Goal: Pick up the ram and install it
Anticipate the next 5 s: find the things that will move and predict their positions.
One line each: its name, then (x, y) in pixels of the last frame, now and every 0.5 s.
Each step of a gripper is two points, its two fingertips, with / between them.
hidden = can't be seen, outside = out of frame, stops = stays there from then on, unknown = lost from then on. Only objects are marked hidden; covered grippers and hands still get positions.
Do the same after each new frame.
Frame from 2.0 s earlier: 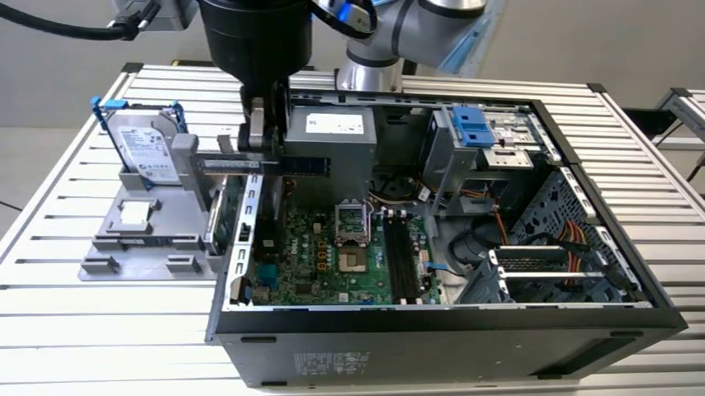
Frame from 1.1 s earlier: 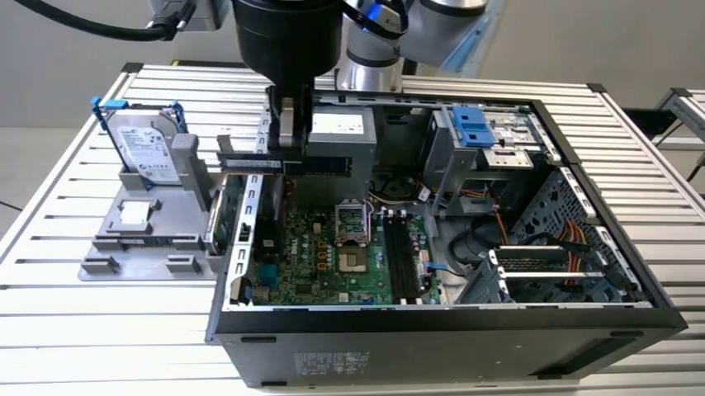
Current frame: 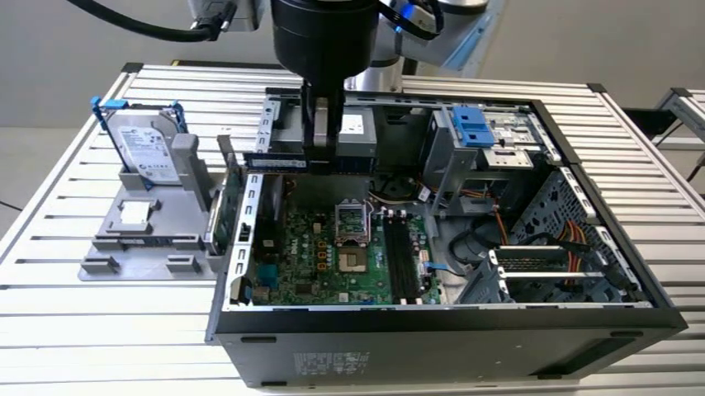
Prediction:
RAM stick: (310, 164) (320, 164) (331, 164) (341, 164) (351, 164) (362, 164) (371, 164) (380, 164) (388, 164) (398, 164) (408, 164)
gripper: (320, 168)/(320, 168) (330, 168)/(330, 168) (340, 168)/(340, 168) (351, 168)/(351, 168) (361, 168)/(361, 168) (371, 168)/(371, 168) (381, 168)/(381, 168) (389, 168)/(389, 168) (396, 168)/(396, 168) (406, 168)/(406, 168) (415, 168)/(415, 168)

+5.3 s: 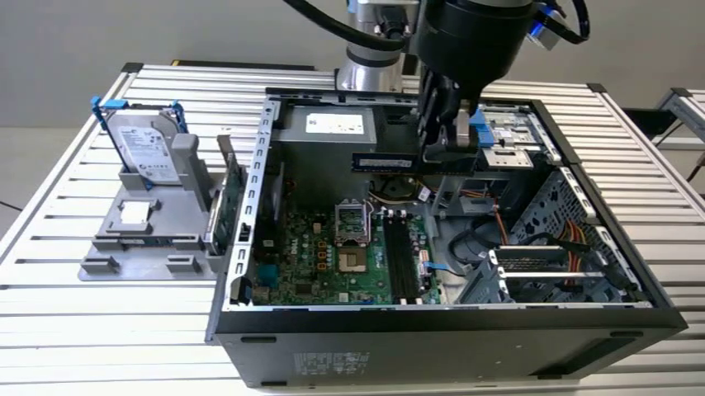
RAM stick: (414, 164) (422, 165) (429, 165) (434, 165) (436, 165) (437, 165) (439, 165) (441, 166) (443, 166) (446, 166) (449, 167)
gripper: (422, 168)/(422, 168) (431, 168)/(431, 168) (437, 169)/(437, 169) (442, 169)/(442, 169) (445, 169)/(445, 169) (445, 169)/(445, 169) (447, 169)/(447, 169) (449, 169)/(449, 169) (452, 170)/(452, 170) (454, 171)/(454, 171) (458, 172)/(458, 172)

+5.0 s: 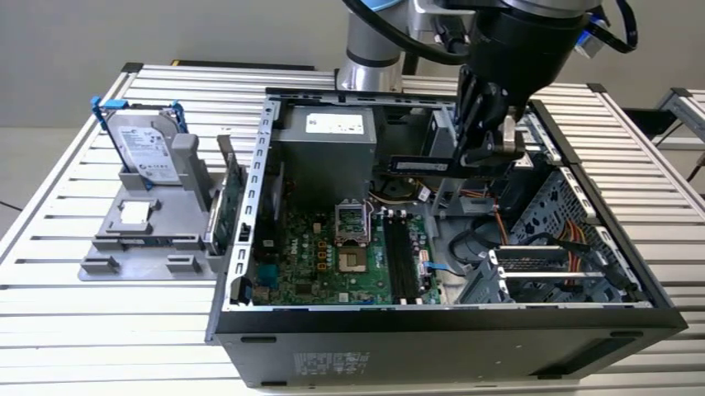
RAM stick: (449, 167) (452, 167) (454, 166) (453, 163) (451, 158) (451, 151) stops
gripper: (458, 172)/(458, 172) (462, 172)/(462, 172) (462, 171)/(462, 171) (461, 168)/(461, 168) (460, 164)/(460, 164) (458, 156)/(458, 156) stops

